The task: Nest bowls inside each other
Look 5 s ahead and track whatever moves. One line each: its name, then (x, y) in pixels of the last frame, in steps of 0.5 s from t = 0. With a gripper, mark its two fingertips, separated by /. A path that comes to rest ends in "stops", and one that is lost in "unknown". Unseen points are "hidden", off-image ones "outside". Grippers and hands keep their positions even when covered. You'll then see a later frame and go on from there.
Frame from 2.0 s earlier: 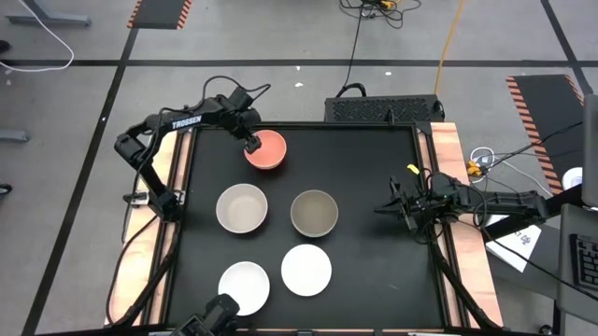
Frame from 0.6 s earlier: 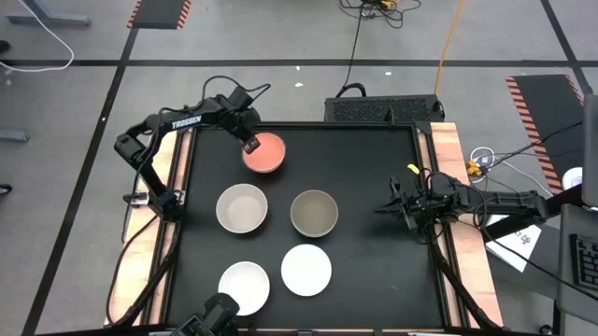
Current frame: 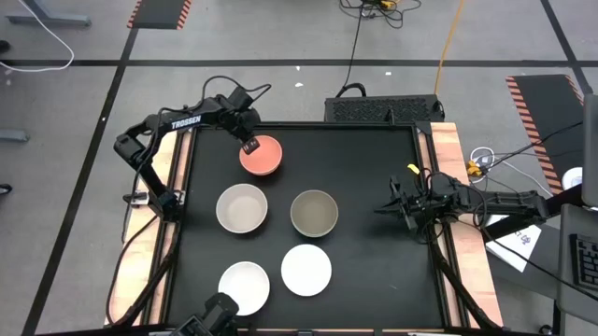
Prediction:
coral bowl: (261, 155) (260, 153) (259, 151) (260, 155) (266, 168) (272, 181) (279, 191) (283, 196) (296, 192) (307, 194) (315, 198)
left gripper: (259, 135)/(256, 139) (257, 132)/(255, 136) (255, 130)/(253, 133) (257, 132)/(255, 136) (263, 144)/(262, 147) (270, 155)/(269, 158) (277, 163)/(276, 166) (281, 168)/(280, 171) (297, 164)/(296, 167) (311, 168)/(309, 171) (320, 174)/(318, 178)

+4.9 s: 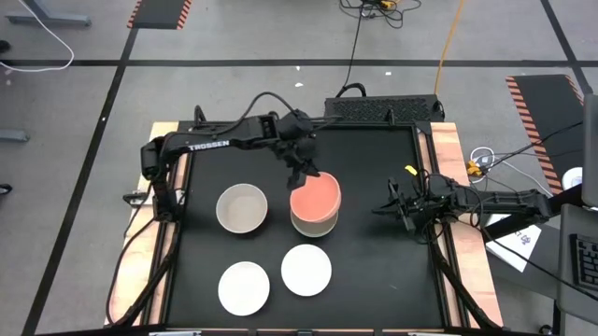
coral bowl: (316, 197) (313, 203) (311, 210) (309, 213) (308, 213) (306, 213) (303, 212) (301, 212) (298, 214) stops
grey-green bowl: (314, 214) (313, 214) (312, 215) (310, 215) (308, 216) (306, 215) (303, 214) (301, 214) (298, 217) stops
left gripper: (320, 173)/(319, 176) (318, 179)/(316, 183) (315, 186)/(313, 190) (313, 189)/(311, 194) (311, 189)/(309, 194) (309, 189)/(307, 194) (307, 189)/(305, 194) (305, 189)/(303, 194) (303, 192)/(301, 197) (304, 199)/(302, 204) (303, 199)/(302, 206)

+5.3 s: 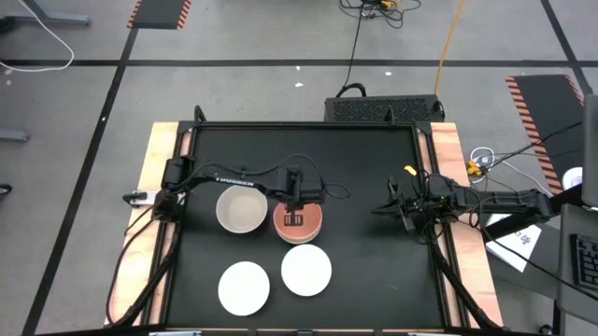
left gripper: (303, 200)/(302, 207) (303, 193)/(303, 213) (303, 190)/(303, 215) (299, 183)/(298, 209) (278, 161)/(277, 185) (240, 156)/(242, 179) (233, 163)/(235, 183) (234, 172)/(236, 191) (235, 182)/(236, 199) (235, 188)/(234, 205) (234, 193)/(232, 211)

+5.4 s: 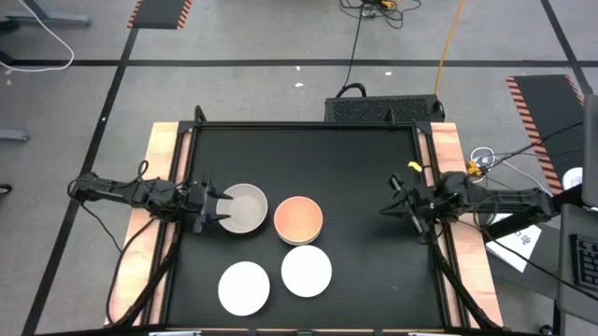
right gripper: (379, 211)/(380, 214) (370, 199)/(375, 212) (348, 227)/(358, 241) (331, 257)/(342, 271) (323, 266)/(335, 279) (316, 274)/(327, 288) (308, 284)/(320, 296) (309, 286)/(318, 295) (312, 291)/(315, 294) (309, 292)/(312, 295) (307, 293)/(310, 296)

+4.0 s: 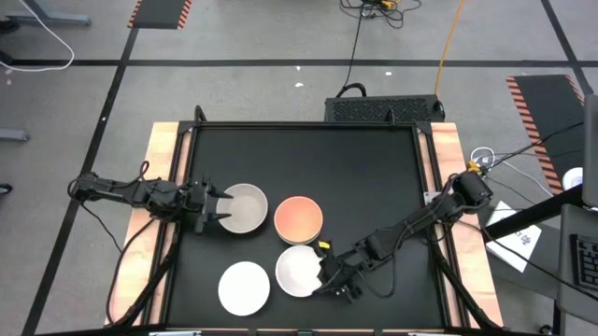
coral bowl: (298, 219) (299, 215) (299, 210) (300, 206) stops
grey-green bowl: (298, 222) (299, 217) (299, 213) (300, 209) hidden (300, 209) stops
white bowl: (301, 271) (298, 270) (295, 270) (293, 259) (300, 209) (310, 198) (334, 175) (334, 162) (312, 166) (301, 185) (303, 197)
right gripper: (312, 291)/(315, 294) (309, 292)/(312, 295) (307, 293)/(310, 296) (304, 291)/(306, 294) (307, 233)/(309, 237) (316, 223)/(318, 227) (337, 202)/(338, 206) (335, 186)/(336, 190) (317, 186)/(318, 190) (307, 203)/(308, 207) (308, 214)/(309, 218)

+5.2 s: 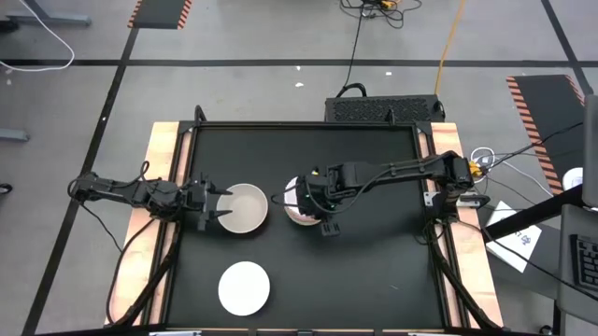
right gripper: (310, 216)/(311, 219) (313, 211)/(314, 215) (313, 211)/(314, 215) (312, 211)/(313, 216) (311, 208)/(313, 218) (310, 205)/(312, 221) (308, 202)/(311, 221) (306, 201)/(310, 219) (315, 191)/(318, 207) (356, 197)/(359, 208) (364, 206)/(365, 209)

